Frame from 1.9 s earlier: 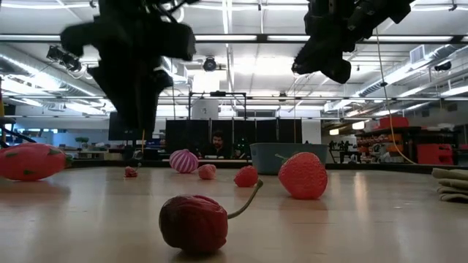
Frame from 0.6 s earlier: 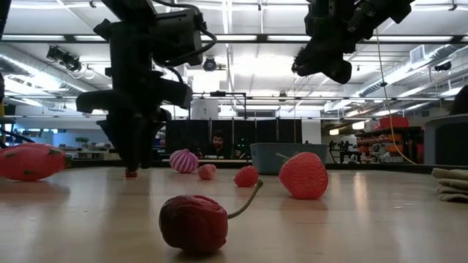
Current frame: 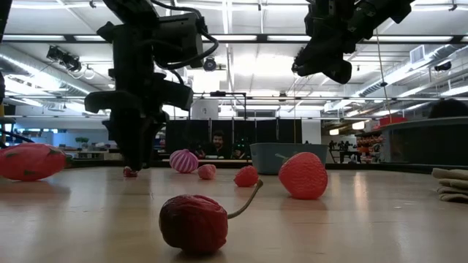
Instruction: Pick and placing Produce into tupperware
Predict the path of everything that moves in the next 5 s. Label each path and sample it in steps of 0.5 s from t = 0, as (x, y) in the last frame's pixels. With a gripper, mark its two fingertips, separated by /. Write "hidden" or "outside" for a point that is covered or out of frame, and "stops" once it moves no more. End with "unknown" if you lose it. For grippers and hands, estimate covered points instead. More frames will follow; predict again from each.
small dark red cherry: (131, 172) hidden hidden (139, 150) (214, 103) (268, 107) (277, 142) hidden hidden hidden hidden
robot's left gripper: (146, 169)/(138, 171) (138, 178)/(132, 181) (142, 179)/(136, 181) (155, 169)/(155, 169) (252, 79)/(252, 79) (289, 93)/(289, 93) (288, 132)/(290, 131) (303, 93)/(309, 85) (282, 14)/(286, 5) outside outside
robot's right gripper: (296, 64)/(298, 74) (297, 64)/(298, 74) (296, 65)/(298, 75) (296, 65)/(298, 75) (377, 105)/(383, 112) (358, 102)/(365, 108) (358, 102)/(365, 108) (346, 77)/(349, 88) (337, 80)/(339, 97) (299, 103)/(303, 126) (290, 139)/(298, 158)

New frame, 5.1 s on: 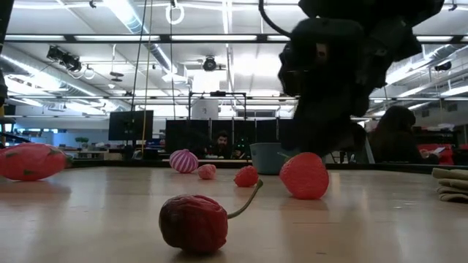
large red strawberry: (304, 176) (365, 176) (386, 176) (366, 176) (371, 177) (374, 178) (374, 178) (369, 177) (354, 177) (353, 177) (349, 176)
robot's right gripper: (287, 146)/(295, 164) (280, 163)/(290, 183) (289, 147)/(296, 165) (354, 127)/(353, 142) (419, 139)/(388, 148) (397, 152)/(366, 150) (388, 143)/(352, 137) (392, 175)/(356, 166) (378, 184)/(348, 176) (386, 184)/(362, 179) (363, 155)/(344, 152)

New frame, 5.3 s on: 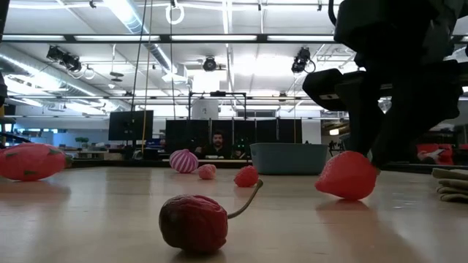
large red strawberry: (347, 175) (342, 177) (329, 175) (310, 154) (289, 126) (295, 132) hidden hidden hidden hidden hidden
pink dragon fruit: (31, 161) (31, 161) (31, 161) (31, 161) (31, 161) (31, 161) (31, 161) (31, 161) (31, 161) (31, 161) (21, 161)
robot's left gripper: outside outside outside outside outside outside outside outside outside (69, 95)/(65, 86) (35, 136)/(23, 131)
robot's right gripper: (375, 164)/(355, 161) (378, 164)/(357, 161) (370, 163)/(365, 162) (316, 112)/(316, 112) (293, 105)/(293, 105) (300, 118)/(301, 118) (300, 131)/(300, 131) (296, 115)/(299, 119) (296, 20)/(295, 34) (306, 4)/(302, 19) (303, 12)/(300, 26)

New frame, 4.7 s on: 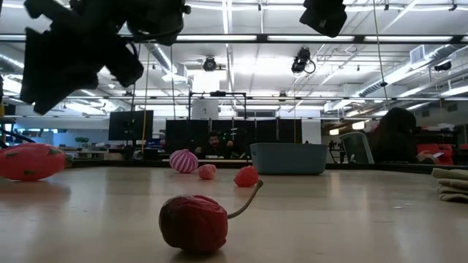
pink dragon fruit: (31, 161) (12, 161) (8, 161) (4, 161) (1, 161) hidden (4, 160) (10, 161) (58, 161) (91, 161) (97, 161)
robot's left gripper: (36, 113)/(24, 103) (33, 153)/(21, 152) (17, 166)/(1, 168) (24, 170)/(14, 171) (10, 158)/(0, 161) outside outside outside (21, 161)/(17, 172) (77, 170)/(83, 177) (96, 172)/(108, 176)
robot's right gripper: (306, 6)/(303, 22) (302, 12)/(299, 26) (302, 12)/(299, 26) (297, 18)/(296, 31) (292, 27)/(292, 38) (291, 30)/(291, 40) (288, 35)/(289, 44) (285, 44)/(287, 51) stops

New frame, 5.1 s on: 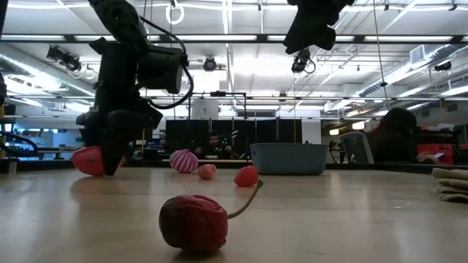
pink dragon fruit: (97, 161) (163, 120) (228, 78) (247, 92) (254, 118) (261, 145) hidden hidden hidden hidden hidden
purple striped onion: (184, 161) (184, 161) (184, 161) (184, 161) (184, 161) (184, 161) (184, 161) (184, 161) (186, 161) (192, 161) (198, 161)
robot's left gripper: (98, 172)/(110, 176) (99, 173)/(110, 175) (230, 95)/(244, 81) (274, 106)/(286, 93) (280, 138)/(292, 130) (270, 151)/(283, 144) (273, 133)/(287, 124) (228, 100)/(234, 89) (182, 138)/(178, 135) (189, 157)/(184, 161) (199, 160)/(198, 164)
robot's right gripper: (285, 45)/(287, 52) (285, 45)/(287, 52) (308, 63)/(312, 69) (350, 76)/(357, 80) (338, 74)/(346, 78) (336, 74)/(343, 77) (336, 73)/(342, 77) (336, 73)/(343, 77) (339, 69)/(346, 73) stops

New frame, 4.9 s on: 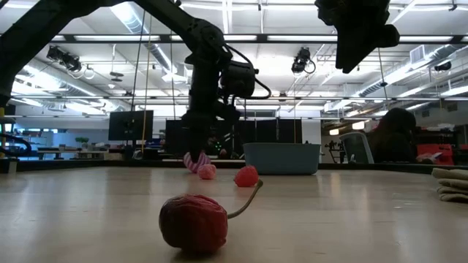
purple striped onion: (197, 161) (205, 160) (209, 149) (255, 120) (289, 133) hidden hidden hidden hidden hidden hidden
robot's left gripper: (198, 158)/(196, 163) (205, 166)/(205, 169) (209, 156)/(210, 158) (267, 97)/(275, 94) (279, 145)/(288, 146) (264, 144)/(272, 143) (231, 125)/(237, 121) (197, 145)/(203, 147) (202, 158)/(211, 163) (208, 161)/(220, 166) (197, 166)/(205, 175)

